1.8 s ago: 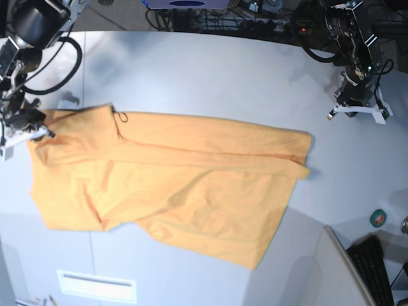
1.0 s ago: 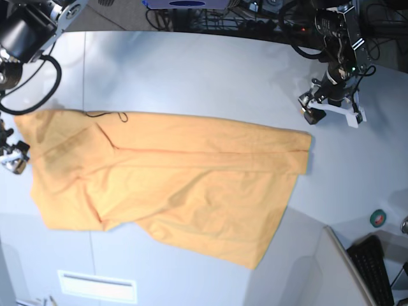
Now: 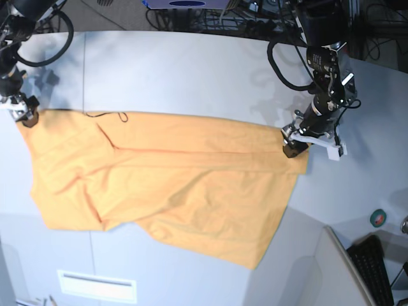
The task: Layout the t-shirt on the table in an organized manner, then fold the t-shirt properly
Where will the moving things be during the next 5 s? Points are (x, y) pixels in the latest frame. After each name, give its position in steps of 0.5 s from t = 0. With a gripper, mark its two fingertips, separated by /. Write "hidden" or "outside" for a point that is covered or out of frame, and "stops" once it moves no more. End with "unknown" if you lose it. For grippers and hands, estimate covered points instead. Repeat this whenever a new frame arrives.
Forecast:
orange t-shirt: (168, 177) (168, 177) (167, 186) (154, 208) (132, 251) (69, 286) (126, 218) (156, 168) (170, 143) (175, 135) (178, 130)
robot's left gripper: (305, 142)/(288, 153) (296, 143)/(295, 143) (303, 149)/(302, 150) (312, 241)/(311, 241) outside outside (283, 227)/(282, 227) (295, 137)/(294, 137) (319, 99)/(318, 99) (329, 85)/(328, 85) (349, 95)/(321, 102)
robot's right gripper: (27, 127)/(18, 111) (28, 136)/(23, 119) (22, 130)/(22, 129) outside outside outside (2, 181)/(2, 180) (29, 100)/(28, 99) (36, 73)/(35, 73) (44, 59)/(43, 58) (23, 74)/(12, 68)

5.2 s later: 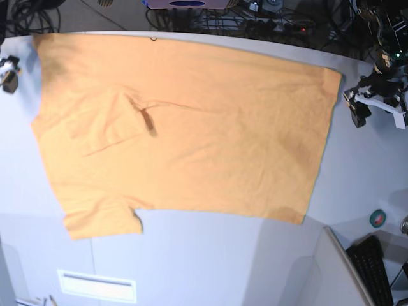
orange t-shirt: (178, 129) (178, 129) (178, 129) (179, 129) (187, 124) (187, 123) (187, 122) (187, 122) (187, 122) stops
robot's left gripper: (382, 114)/(355, 125) (355, 131)/(355, 132) (359, 126)/(359, 127) (358, 127)/(357, 127) (355, 124)/(355, 124) (356, 124)/(356, 124) (356, 124)/(356, 124) (345, 125)/(345, 125) (331, 169)/(309, 179) (312, 178)/(303, 181) (309, 181)/(308, 181)
robot's right gripper: (10, 95)/outside (31, 175)/(19, 169) (49, 167)/(39, 162) (48, 161)/(47, 160) (59, 129)/(58, 129) (56, 147)/(38, 143) (63, 159)/(49, 151) (58, 159)/(58, 159) (45, 175)/(45, 174) stops

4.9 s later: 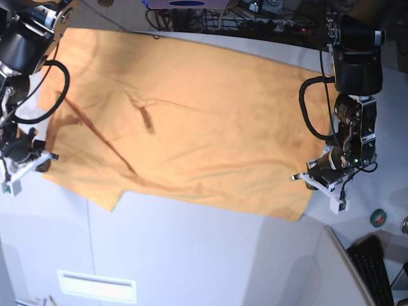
orange t-shirt: (186, 122) (181, 112) (182, 111) (182, 109) (182, 109) (182, 110) (182, 116) (182, 124) (182, 123) (183, 112) (182, 103)
robot's left gripper: (308, 187)/(307, 187) (319, 138)/(318, 139) (351, 126)/(326, 133) (338, 170)/(315, 179) (321, 174)/(297, 181) (308, 176)/(307, 176) (311, 211)/(309, 211) (312, 231)/(310, 231) (310, 219)/(308, 219) (326, 180)/(324, 181) (324, 155)/(322, 155)
robot's right gripper: (44, 172)/(44, 172) (45, 172)/(44, 172) (45, 172)/(44, 172) (60, 175)/(59, 175) (57, 174)/(56, 174) (55, 178)/(55, 177) (46, 192)/(46, 192) (48, 202)/(47, 202) (55, 203)/(54, 203) (42, 169)/(41, 169) (56, 129)/(55, 129)

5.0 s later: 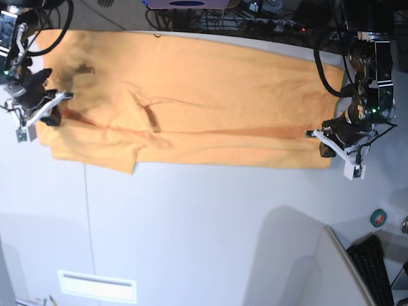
orange t-shirt: (182, 103) (184, 94) (186, 92) (187, 91) (189, 91) (190, 90) (188, 94) (182, 106) (175, 118) (173, 123) (172, 123)
robot's left gripper: (324, 155)/(322, 155) (331, 134)/(329, 134) (331, 125)/(329, 125) (333, 108)/(327, 108) (361, 120)/(358, 121) (368, 100)/(368, 100) (354, 117)/(354, 117) (308, 133)/(308, 133) (325, 160)/(325, 160) (335, 134)/(307, 139) (313, 142)/(297, 145)
robot's right gripper: (56, 129)/(55, 129) (50, 105)/(49, 105) (56, 91)/(56, 91) (64, 87)/(51, 88) (75, 115)/(75, 115) (121, 95)/(121, 95) (104, 95)/(103, 95) (71, 111)/(71, 111) (57, 129)/(57, 129) (74, 126)/(73, 126) (73, 119)/(73, 119)

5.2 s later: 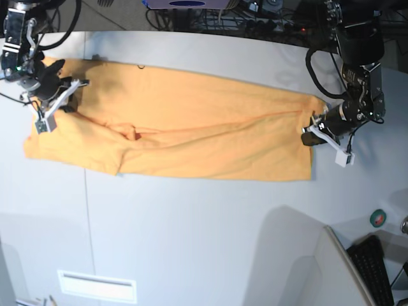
orange t-shirt: (172, 123) (178, 124) (156, 121) (146, 120) stops
robot's left gripper: (306, 141)/(305, 141) (314, 157)/(312, 157) (226, 152)/(223, 151) (187, 138)/(185, 137) (187, 135)/(184, 134) (187, 133)/(185, 132) (187, 134)/(185, 133) (187, 134)/(184, 133) (179, 142)/(154, 131) (174, 145)/(161, 138) (245, 149)/(245, 149)
robot's right gripper: (73, 115)/(73, 115) (73, 117)/(72, 117) (73, 117)/(72, 117) (72, 117)/(72, 117) (72, 117)/(72, 117) (72, 117)/(72, 118) (72, 118)/(72, 118) (72, 118)/(72, 118) (72, 118)/(72, 118) (71, 119)/(71, 119) (42, 130)/(42, 130)

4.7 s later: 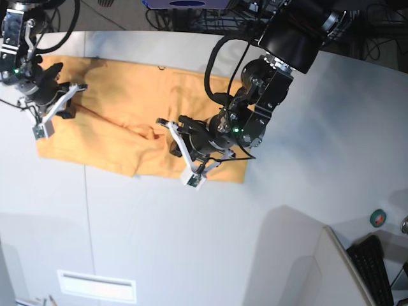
orange t-shirt: (145, 120) (145, 120) (146, 120) (146, 120) (146, 119) (142, 122) (148, 124) (165, 125) (181, 126) stops
robot's left gripper: (170, 151)/(170, 151) (290, 151)/(290, 151) (288, 132)/(288, 132) (265, 143)/(265, 143) (264, 145)/(264, 145) (253, 151)/(253, 151) (230, 153)/(230, 152) (230, 153)/(230, 153) (231, 152)/(231, 152) (231, 152)/(231, 152) (236, 149)/(236, 149)
robot's right gripper: (71, 121)/(71, 121) (49, 142)/(33, 136) (46, 122)/(31, 115) (72, 124)/(57, 119) (70, 121)/(60, 118) (58, 128)/(57, 128) (79, 142)/(78, 143) (142, 148)/(141, 148) (190, 146)/(189, 146) (205, 142)/(203, 142) (220, 143)/(198, 145)

